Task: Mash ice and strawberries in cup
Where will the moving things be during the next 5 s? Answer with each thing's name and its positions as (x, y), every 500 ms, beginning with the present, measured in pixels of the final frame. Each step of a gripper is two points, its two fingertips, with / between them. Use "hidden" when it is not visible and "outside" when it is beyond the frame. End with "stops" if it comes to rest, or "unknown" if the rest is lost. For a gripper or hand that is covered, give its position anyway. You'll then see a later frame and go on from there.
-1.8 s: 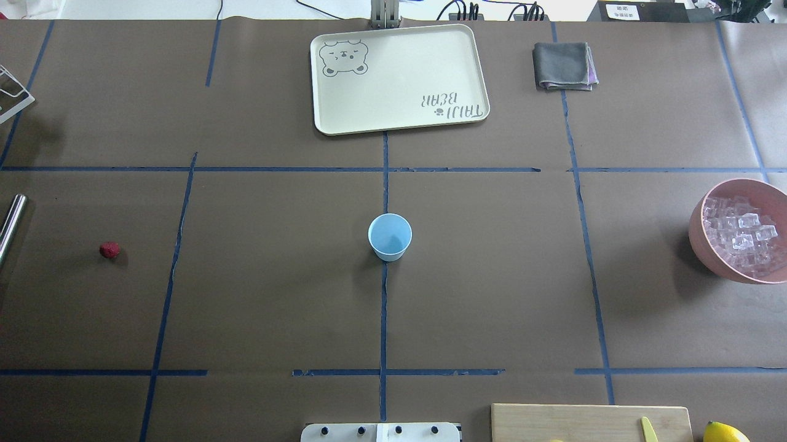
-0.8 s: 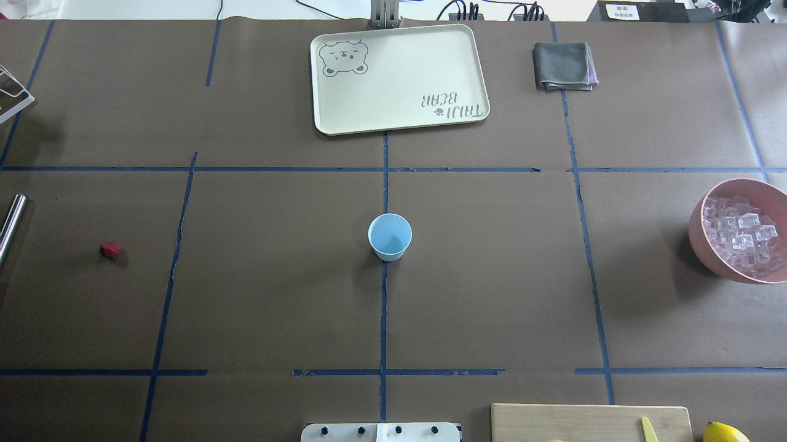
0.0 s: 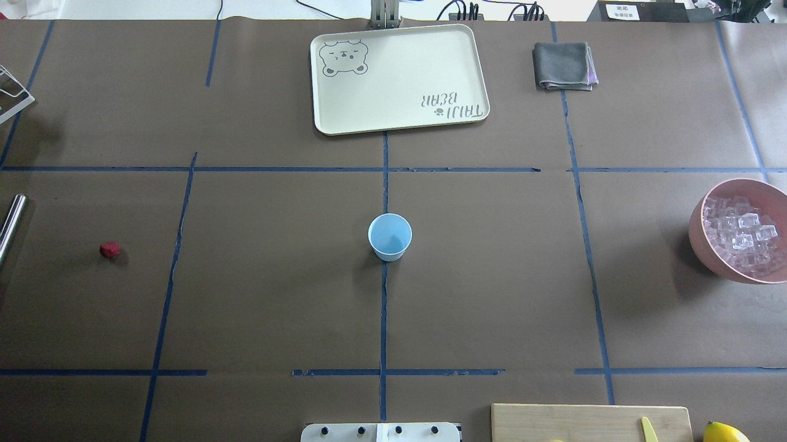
clear ice cube: (743, 242) (743, 242) (743, 242) (743, 242) (742, 243) (736, 239) (705, 223) (598, 227) (492, 231) (393, 235) (392, 242)
robot's right gripper: outside (742, 209)/outside (737, 234)/(785, 249) (729, 238)/(775, 254) (724, 237)/(765, 251) (732, 238)/(744, 242) (702, 215)/(714, 219) (551, 209)/(562, 215) (410, 221)/(420, 228) (387, 231)/(398, 237) (378, 221)/(410, 242)

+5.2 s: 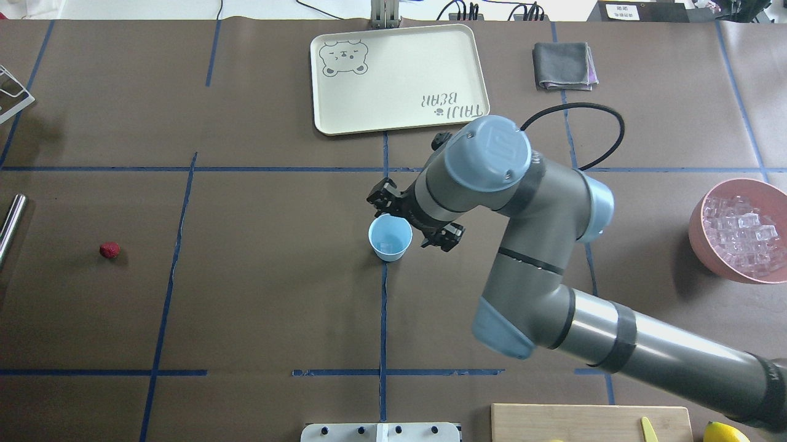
clear ice cube: (749, 221) (749, 221) (749, 221) (749, 221) (749, 221) (749, 221) (747, 221) (740, 223) (697, 226) (536, 217) (429, 223)
clear ice cube: (729, 225) (729, 225) (729, 225) (729, 225) (729, 225) (729, 225) (729, 225) (729, 225) (729, 225) hidden (746, 220)
robot's right gripper: (386, 213)/(427, 239) (533, 190)/(578, 211) (682, 211)/(730, 212) (742, 231)/outside (751, 237)/outside (750, 238)/outside (748, 235)/(778, 227) (751, 229)/(762, 226) (709, 224)/(719, 223) (544, 202)/(555, 206) (407, 215)/(418, 221)

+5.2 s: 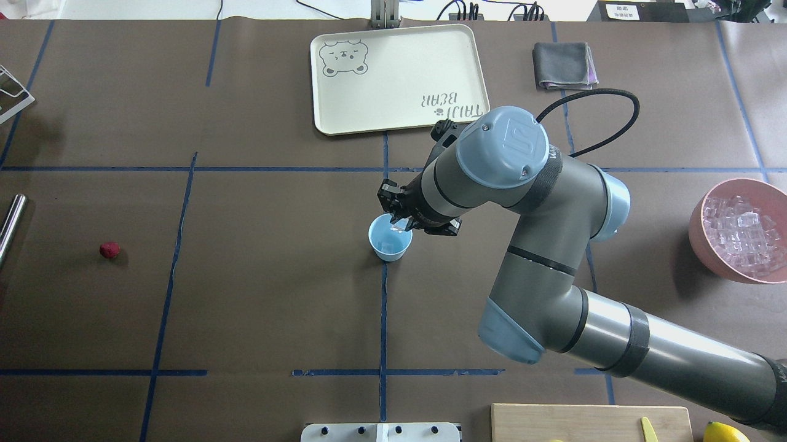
clear ice cube: (398, 226) (391, 235) (385, 242) stops
clear ice cube: (746, 220) (746, 220) (746, 220) (746, 220) (746, 220) (746, 220) (746, 220) (745, 219) (739, 217) (733, 214) (700, 215)
robot's right gripper: (397, 218)/(408, 224) (390, 221)/(402, 227) (377, 209)/(412, 227) (510, 196)/(553, 214) (681, 204)/(731, 208) (728, 222)/(779, 223) (731, 224)/(782, 225) (726, 219)/(777, 219) (727, 218)/(770, 219) (735, 215)/(747, 215) (712, 209)/(723, 210)

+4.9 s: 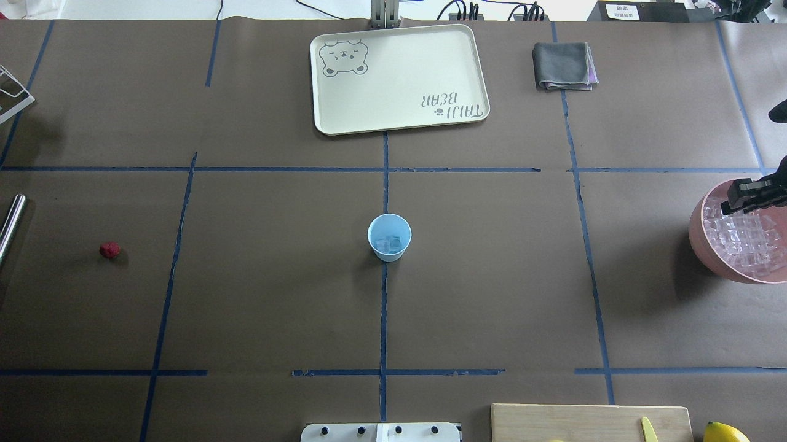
clear ice cube: (728, 212) (610, 225) (451, 245) (396, 239) (392, 234) (391, 240) stops
robot's left gripper: outside outside outside outside outside outside outside (42, 245)/(89, 244) (80, 248)/(126, 247) (87, 252)/(132, 250) (95, 250)/(140, 249)
robot's right gripper: (723, 209)/(734, 209) (623, 212)/(635, 215) (449, 238)/(460, 242) (393, 235)/(404, 239) (388, 226)/(400, 231) (386, 213)/(425, 231) (510, 175)/(556, 200) (652, 174)/(701, 190) (733, 170)/(783, 180) (739, 169)/outside (739, 169)/outside

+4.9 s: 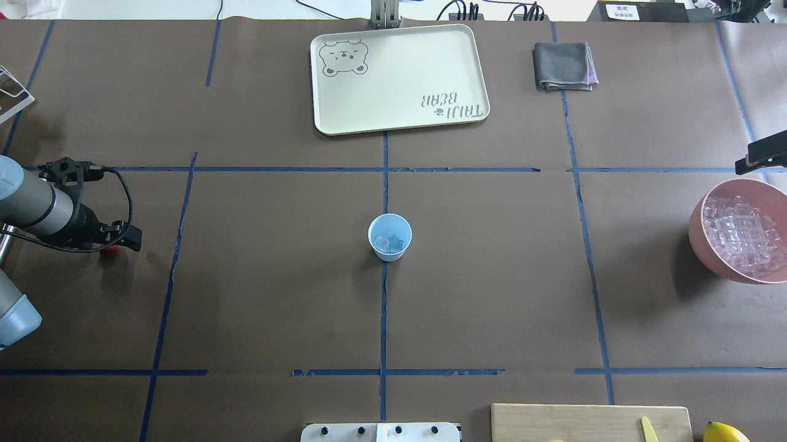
red strawberry: (109, 250) (112, 250) (129, 247) (244, 214) (337, 218) (378, 230) (383, 233) (388, 236) stops
robot's left gripper: (95, 250)/(140, 249) (96, 252)/(137, 250) (125, 247)/(141, 244) (232, 210)/(246, 204) (349, 221)/(365, 213) (377, 235)/(392, 228) (376, 235)/(393, 227) (354, 232)/(393, 213) (244, 207)/(285, 190) (80, 193)/(121, 191) outside/(37, 199)

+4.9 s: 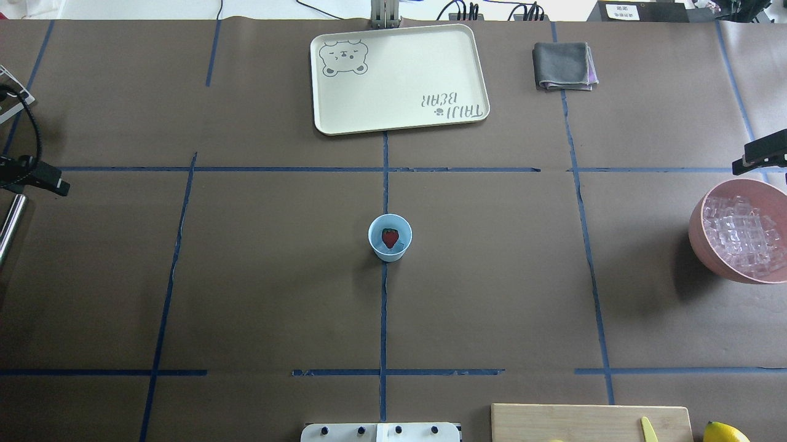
steel muddler with black tip: (5, 242) (5, 242) (5, 242) (5, 242) (5, 242) (5, 242) (5, 242) (6, 246) (33, 233) (149, 206) (268, 181)
robot's left gripper: (6, 193)/(47, 195) outside/(25, 211) outside/(22, 218) outside/(25, 219) outside/(30, 222) outside/(31, 229) outside/(29, 232) (8, 234)/(24, 234) (41, 223)/(53, 223) (147, 173)/(159, 173) (287, 170)/(299, 175)

